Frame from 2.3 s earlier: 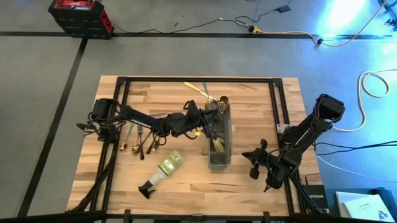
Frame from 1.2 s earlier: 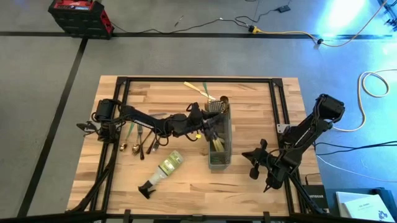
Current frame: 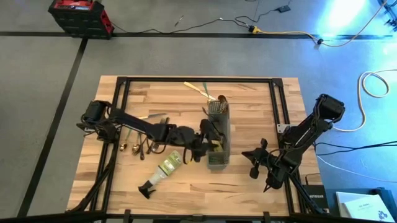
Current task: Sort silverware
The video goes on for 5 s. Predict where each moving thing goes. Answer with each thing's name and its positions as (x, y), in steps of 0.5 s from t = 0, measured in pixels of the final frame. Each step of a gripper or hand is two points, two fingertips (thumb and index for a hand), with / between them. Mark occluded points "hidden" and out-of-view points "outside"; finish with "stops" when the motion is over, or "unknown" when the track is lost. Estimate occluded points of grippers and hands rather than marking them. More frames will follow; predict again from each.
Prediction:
table knife: (212, 124) (212, 125) (213, 126) (213, 127) (214, 128) (214, 129) hidden (216, 136) stops
robot's left gripper: (220, 141)/(219, 146) (224, 144)/(222, 148) (227, 138)/(225, 141) (225, 135)/(224, 136) (225, 137)/(225, 137) (227, 134)/(227, 134) (226, 123)/(226, 123) (219, 106)/(219, 106) (213, 101)/(213, 101) (206, 99)/(206, 99) (201, 102)/(201, 102)

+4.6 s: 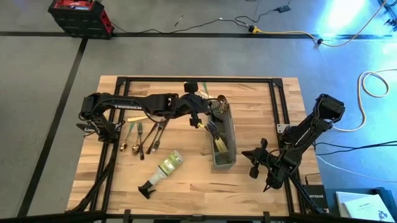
bronze fork: (156, 137) (156, 137) (156, 137) (156, 137) (156, 137) (156, 137) (156, 137) (156, 137) (156, 136) (161, 134) (176, 121)
robot's left gripper: (205, 100)/(205, 100) (201, 101)/(201, 102) (199, 101)/(199, 101) (176, 98)/(176, 98) (167, 120)/(167, 120) (158, 130)/(161, 133) (156, 130)/(159, 133) (156, 131)/(159, 135) (157, 134)/(158, 134) (163, 134)/(163, 134) (179, 118)/(179, 118)

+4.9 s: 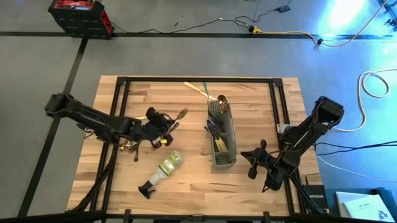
bronze fork: (172, 123) (190, 113) (204, 110) (217, 107) (227, 107) (224, 113) (221, 119) hidden hidden hidden hidden
robot's left gripper: (175, 121)/(175, 121) (194, 112)/(194, 112) (212, 109)/(212, 110) (230, 102)/(230, 102) (230, 102)/(230, 102) (230, 102)/(231, 104) (238, 123)/(238, 126) (231, 134)/(230, 137) (229, 131)/(229, 134) (229, 129)/(229, 140) (231, 128)/(231, 140)
robot's right gripper: (241, 153)/(241, 153) (240, 153)/(240, 153) (237, 162)/(237, 162) (238, 164)/(238, 164) stops

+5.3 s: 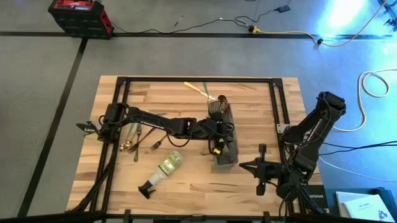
robot's left gripper: (232, 128)/(233, 139) (233, 128)/(233, 138) (233, 128)/(234, 138) (233, 128)/(234, 138) (233, 126)/(234, 136) (233, 129)/(233, 134) (232, 129)/(232, 132) (229, 125)/(230, 129) (229, 124)/(229, 124) (227, 120)/(227, 120) (229, 143)/(229, 143)

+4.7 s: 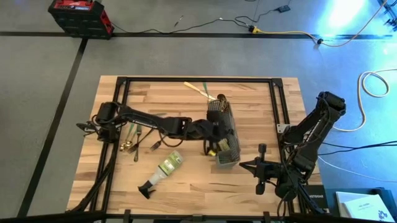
robot's left gripper: (228, 132)/(228, 132) (234, 139)/(234, 139) (235, 142)/(235, 142) (235, 136)/(235, 136) (236, 133)/(236, 133) (235, 133)/(235, 133) (234, 133)/(234, 133) (234, 133)/(234, 133) (234, 133)/(234, 133) (233, 132)/(233, 132) (231, 125)/(231, 125)
robot's right gripper: (239, 164)/(239, 164) (239, 164)/(239, 164) (239, 164)/(239, 164) (239, 164)/(239, 164) (239, 164)/(239, 164) (248, 137)/(248, 137) (242, 137)/(242, 137) (246, 139)/(246, 139) (245, 130)/(245, 130) (235, 135)/(235, 135) (230, 139)/(230, 139)

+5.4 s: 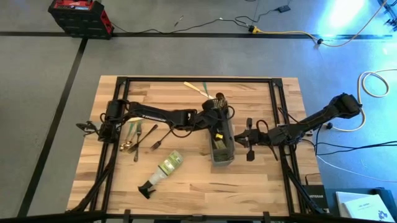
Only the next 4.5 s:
human hand: outside outside outside outside (158, 221)/(154, 215) (167, 208)/(167, 199) (171, 200)/(173, 191) (172, 197)/(174, 188) (172, 197)/(174, 188) (175, 197)/(177, 188)
robot's left gripper: (226, 117)/(226, 117) (224, 115)/(224, 115) (225, 118)/(225, 118) (219, 114)/(219, 114) (190, 84)/(190, 84) (193, 80)/(193, 80) (195, 81)/(194, 86) (193, 82)/(193, 87) (194, 82)/(194, 87) (195, 85)/(195, 89)
robot's right gripper: (230, 139)/(230, 139) (230, 140)/(230, 140) (230, 139)/(230, 139) (230, 133)/(230, 133) stops

